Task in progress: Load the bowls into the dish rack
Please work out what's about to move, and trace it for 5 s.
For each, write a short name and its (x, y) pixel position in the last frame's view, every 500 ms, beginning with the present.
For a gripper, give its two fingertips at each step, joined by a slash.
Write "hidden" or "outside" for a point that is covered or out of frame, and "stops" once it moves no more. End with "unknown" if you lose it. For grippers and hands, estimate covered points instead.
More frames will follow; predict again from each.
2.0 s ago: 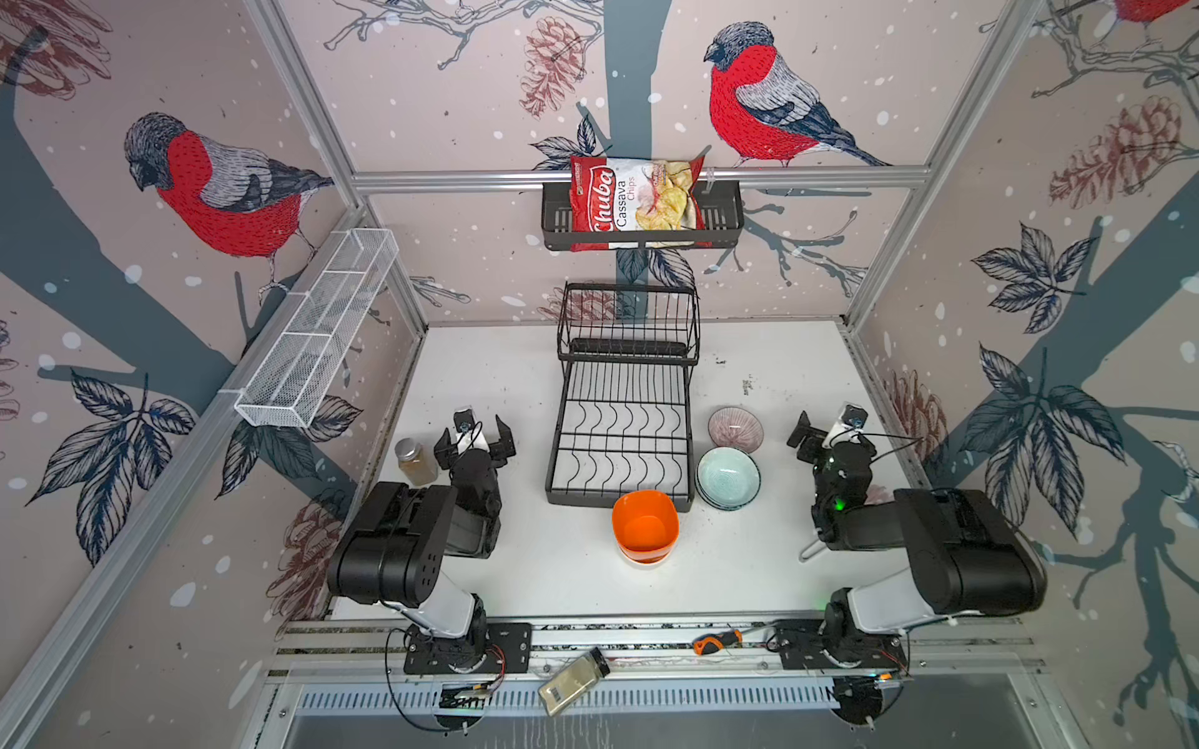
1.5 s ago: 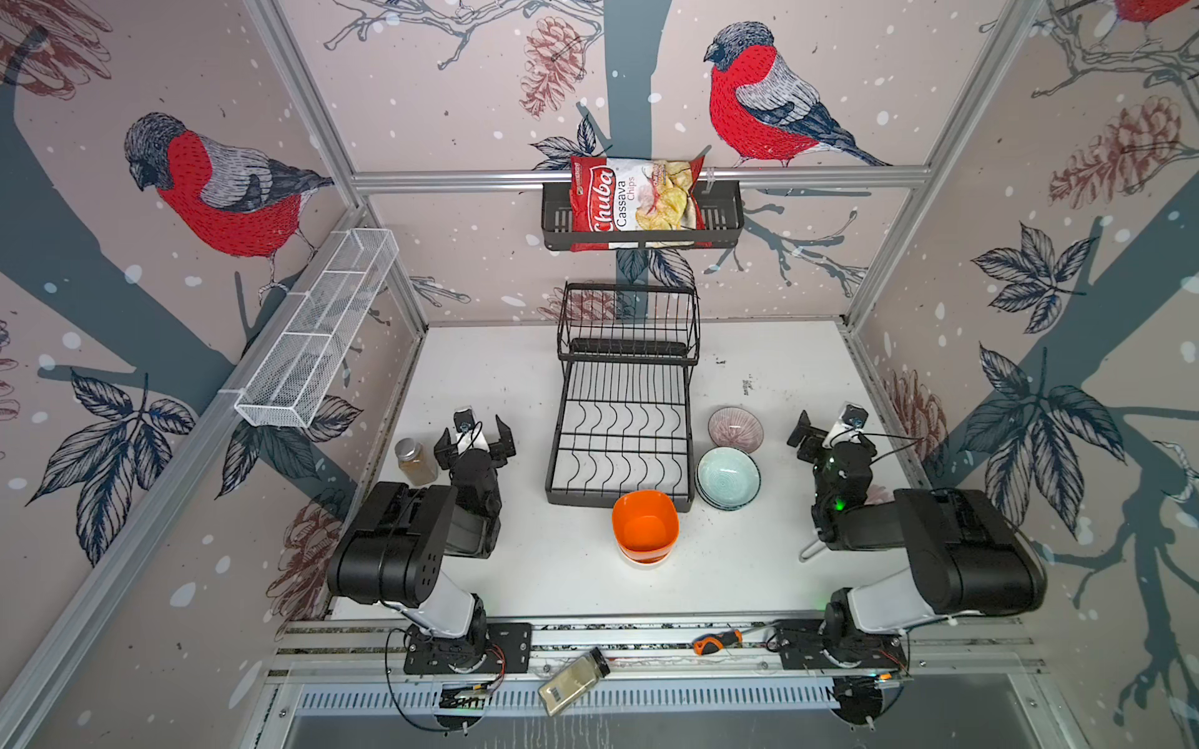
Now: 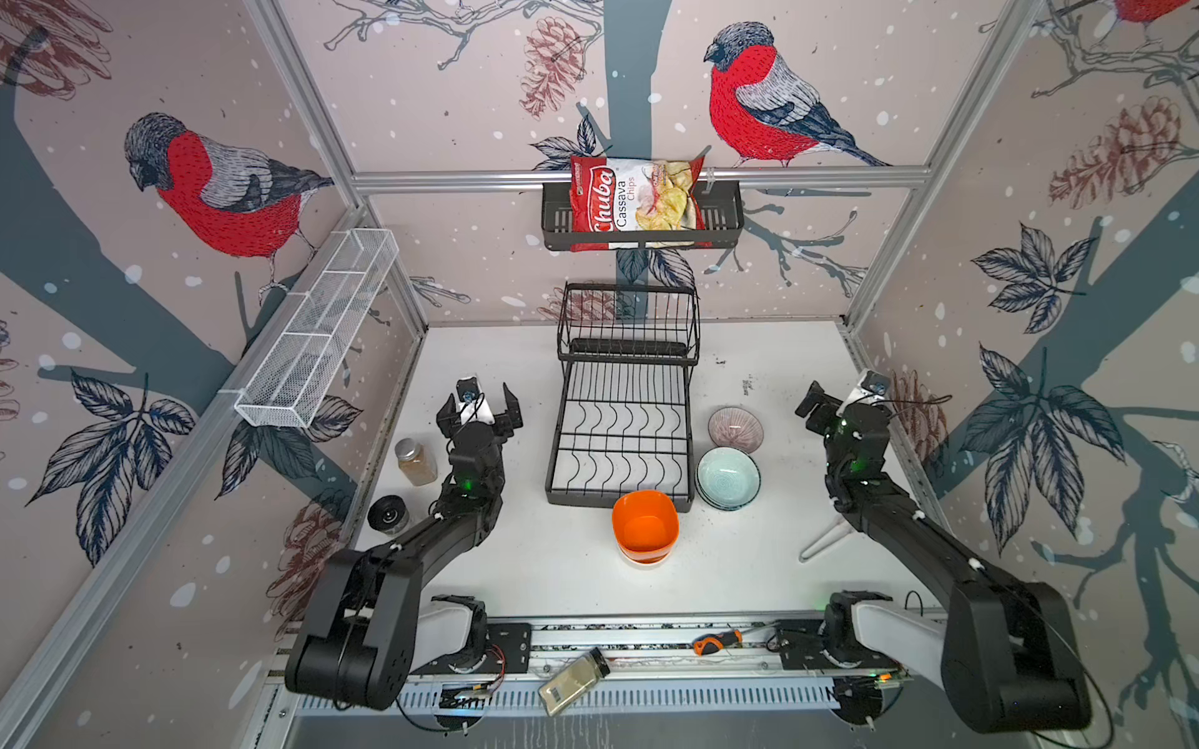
orange bowl: (644, 522) (644, 522) (644, 522) (644, 522) (644, 522) (643, 521) (643, 521) (642, 517) (641, 501) (643, 470) (644, 439)
robot's left gripper: (455, 396)/(503, 386) (484, 405)/(530, 397) (519, 424)/(562, 416) (540, 437)/(582, 429) (545, 438)/(587, 430) (540, 439)/(583, 431) (538, 443)/(580, 434) (537, 445)/(579, 436) (535, 442)/(578, 435) (556, 422)/(597, 418) (592, 426)/(620, 426)
robot's right gripper: (814, 385)/(862, 404) (770, 385)/(819, 397) (712, 399)/(762, 396) (655, 446)/(697, 429) (651, 489)/(679, 472) (653, 504)/(669, 495) (654, 504)/(664, 498) (659, 501)/(663, 499) (656, 484)/(660, 482) (672, 436)/(675, 435) (668, 422)/(671, 421)

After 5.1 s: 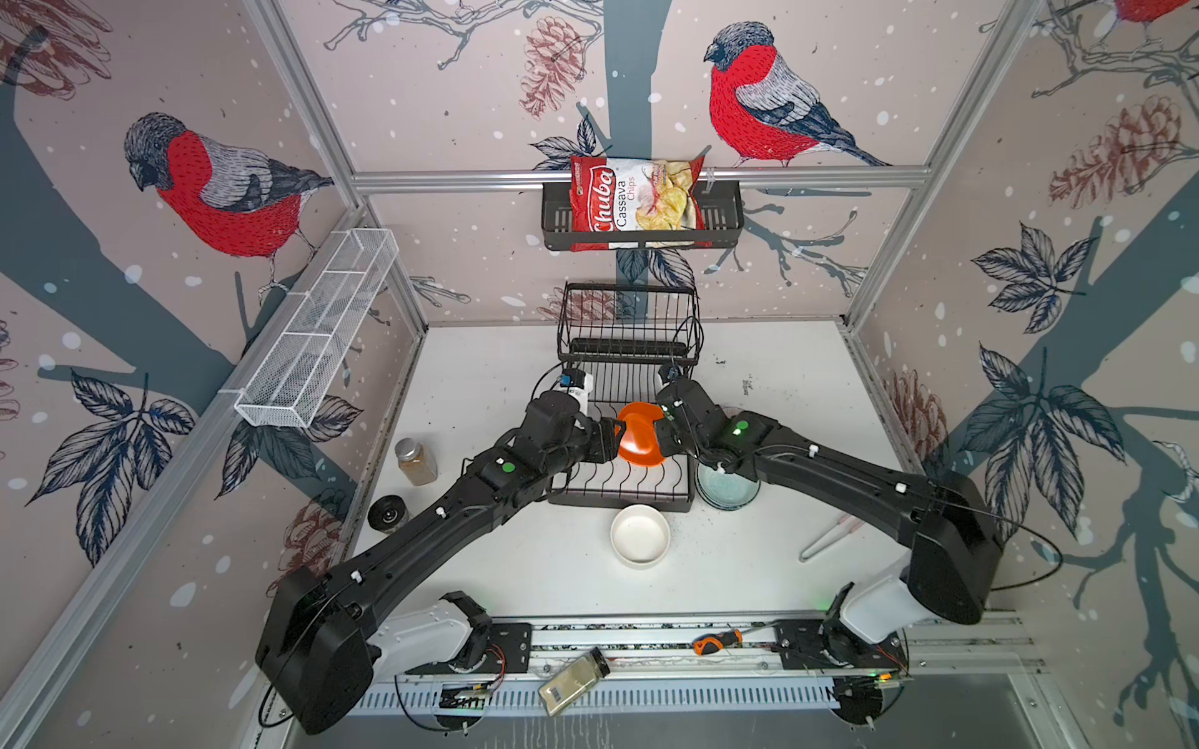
orange bowl: (644, 433) (639, 429) (628, 436) (626, 436) (625, 435) (621, 434) (614, 431) (618, 427) (624, 423) stops
robot's left gripper: (597, 424)/(624, 425) (593, 422)/(614, 424) (594, 417)/(608, 418) (595, 422)/(604, 422) (594, 427)/(597, 427) (597, 425)/(599, 425) (589, 424)/(591, 424) (601, 419)/(603, 419) (612, 412)/(613, 412) stops
robot's right gripper: (666, 420)/(669, 419) (659, 416)/(662, 415) (647, 422)/(650, 421) (645, 422)/(648, 421) (643, 422)/(646, 421) (638, 420)/(654, 415) (640, 426)/(677, 412) (646, 429)/(673, 411) (640, 434)/(662, 414) (631, 440)/(650, 419) (629, 438)/(645, 419)

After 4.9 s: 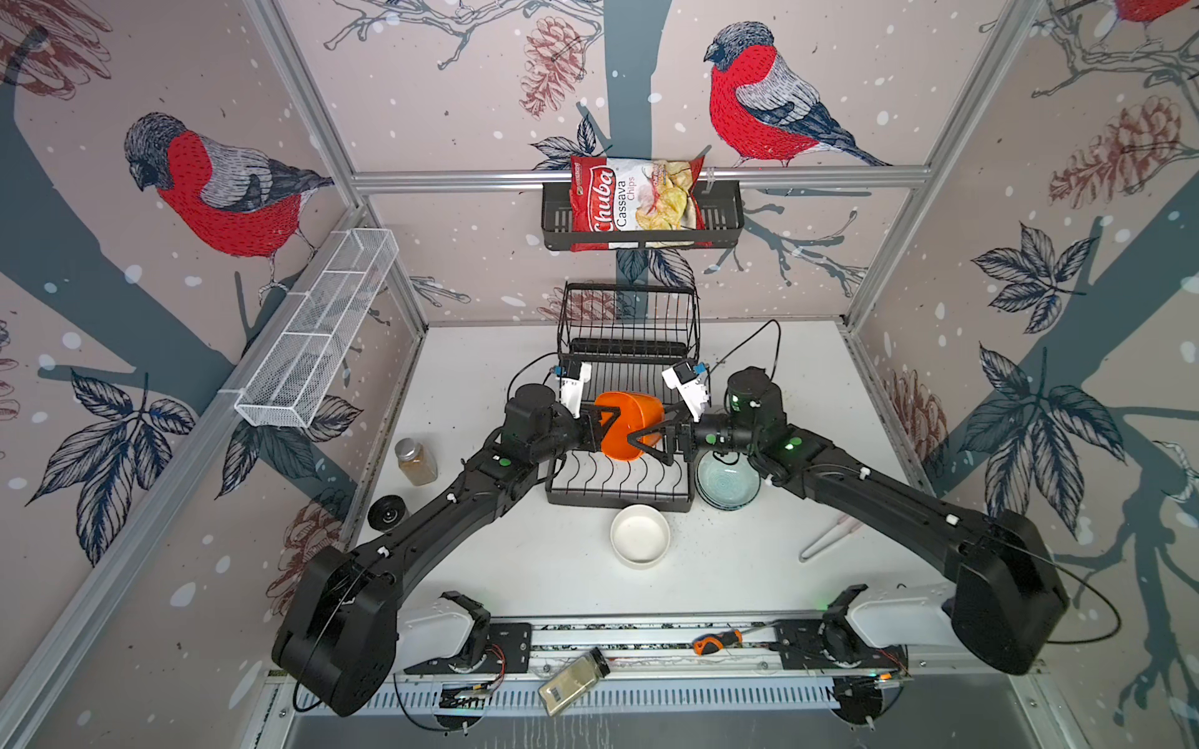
orange bowl: (628, 423) (629, 422) (631, 421) (632, 425) (633, 421) (636, 416) (644, 414) (639, 415) (638, 409) (639, 401) (640, 396)
robot's left gripper: (618, 411)/(619, 411) (617, 409)/(618, 409) (620, 406)/(622, 407) (623, 405)/(632, 408) (622, 404)/(634, 408) (614, 403)/(640, 410) (592, 396)/(624, 403) (572, 400)/(608, 403) (537, 428)/(575, 422) (533, 443)/(565, 437) (542, 455)/(555, 453)
robot's right gripper: (629, 438)/(646, 419) (629, 435)/(646, 420) (632, 436)/(649, 419) (636, 440)/(651, 422) (639, 432)/(656, 417) (640, 427)/(661, 414) (644, 425)/(669, 413) (634, 430)/(664, 414) (631, 426)/(662, 407) (631, 422)/(661, 401) (632, 417)/(659, 395)

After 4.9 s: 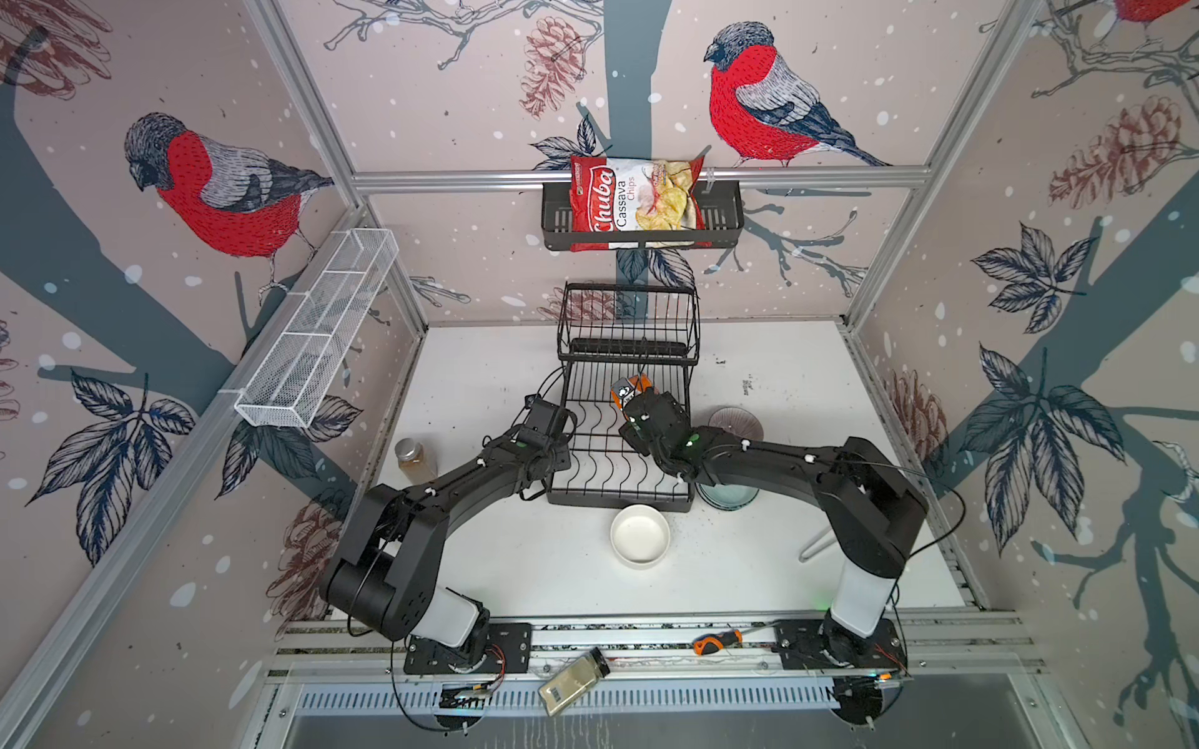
orange bowl: (639, 399) (644, 389) (644, 383) (640, 377) (637, 367) stops
robot's right gripper: (631, 421)/(659, 398) (632, 413)/(659, 390) (634, 407)/(658, 384) (632, 403)/(651, 380) (636, 389)/(655, 366) (638, 386)/(657, 361) (632, 391)/(656, 363) (630, 403)/(653, 373) (625, 407)/(649, 376) (617, 398)/(642, 368) (623, 389)/(650, 361)

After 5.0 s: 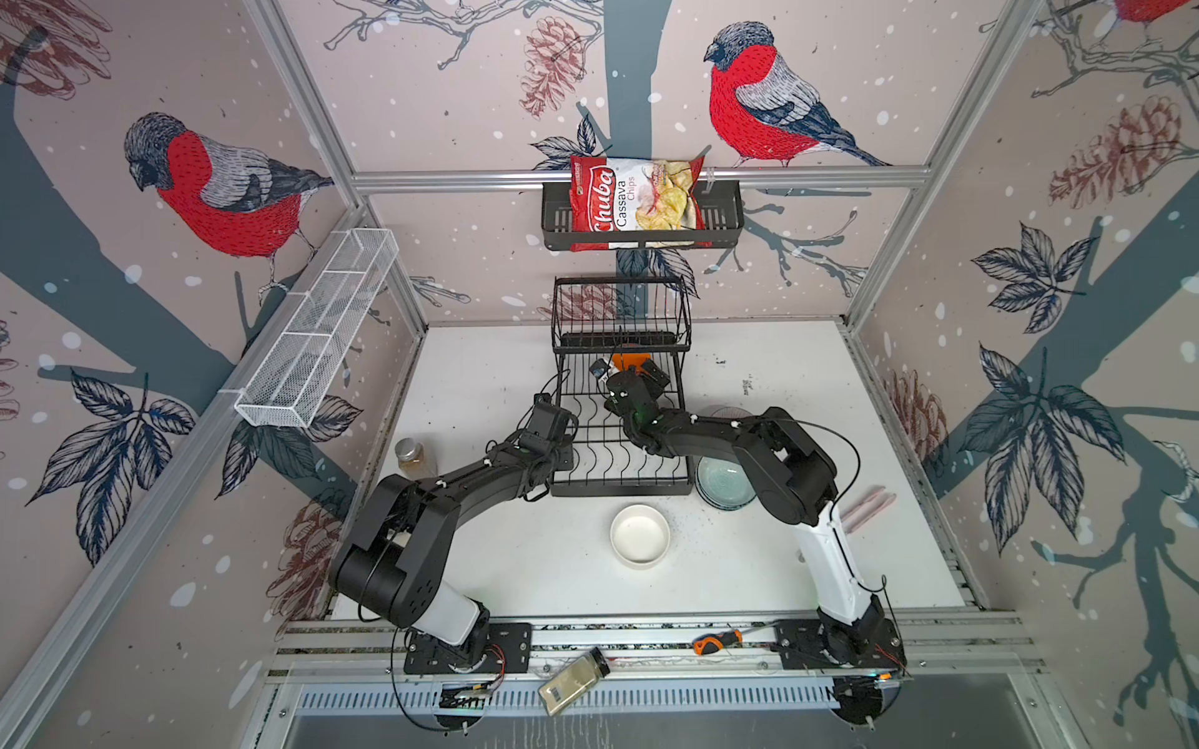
robot's left gripper: (554, 453)/(555, 453) (554, 453)/(554, 453) (554, 451)/(555, 451) (554, 450)/(555, 450) (547, 453)/(556, 452) (532, 442)/(571, 438) (531, 429)/(573, 423) (541, 438)/(582, 432) stops
robot's right gripper: (623, 389)/(650, 361) (634, 385)/(661, 359) (629, 388)/(658, 361) (616, 417)/(649, 387) (620, 434)/(660, 408) (632, 453)/(672, 429) (632, 478)/(666, 454) (627, 512)/(655, 487) (635, 527)/(661, 504) stops

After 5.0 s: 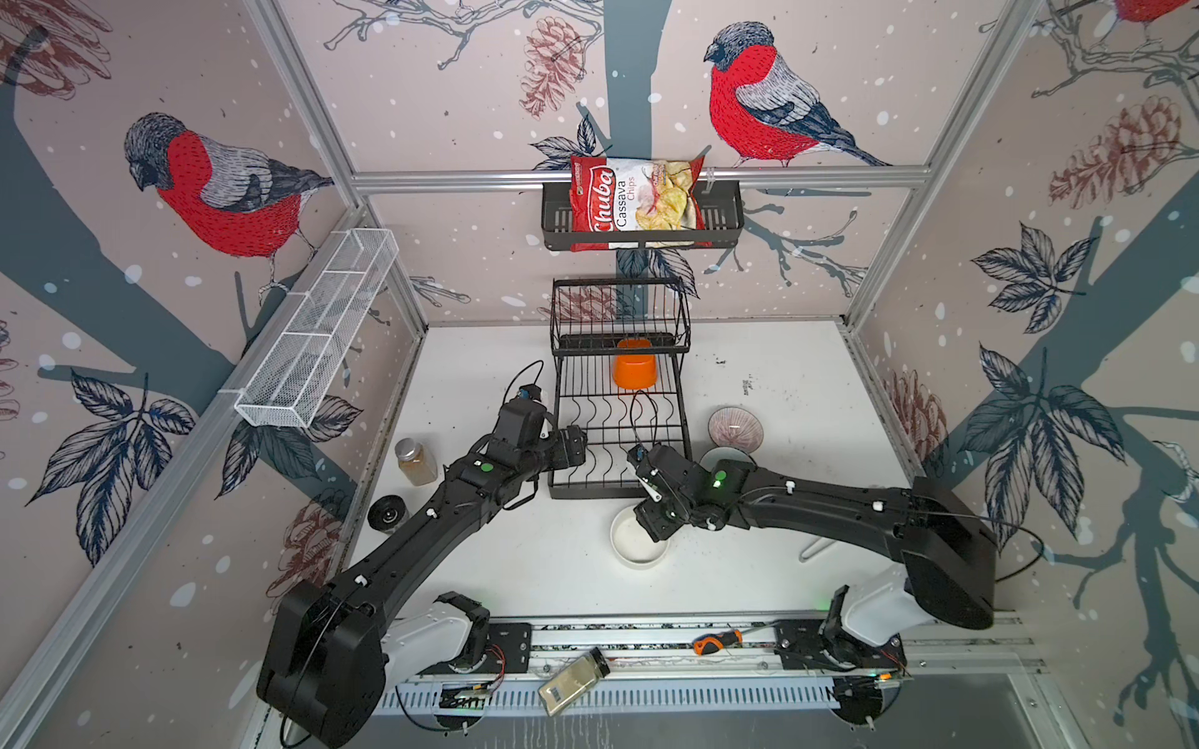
white bowl: (641, 536) (641, 536) (641, 536) (637, 532) (626, 514) (632, 462) (628, 426) (621, 418) (616, 418) (610, 421) (608, 424)
robot's left gripper: (544, 444)/(585, 437) (544, 446)/(585, 439) (544, 448)/(584, 442) (544, 450)/(584, 443) (546, 443)/(586, 436) (555, 426)/(593, 420) (578, 424)/(608, 418) (592, 419)/(617, 416) (588, 420)/(598, 419) (585, 423)/(588, 423) (585, 424)/(588, 424)
robot's right gripper: (639, 521)/(664, 500) (645, 523)/(660, 511) (649, 522)/(658, 515) (651, 518)/(654, 516) (642, 499)/(645, 497) (648, 445)/(651, 443) (646, 415)/(649, 413) (638, 407)/(641, 405) (634, 405)/(637, 404) (625, 407)/(629, 406) (624, 408)/(628, 407)

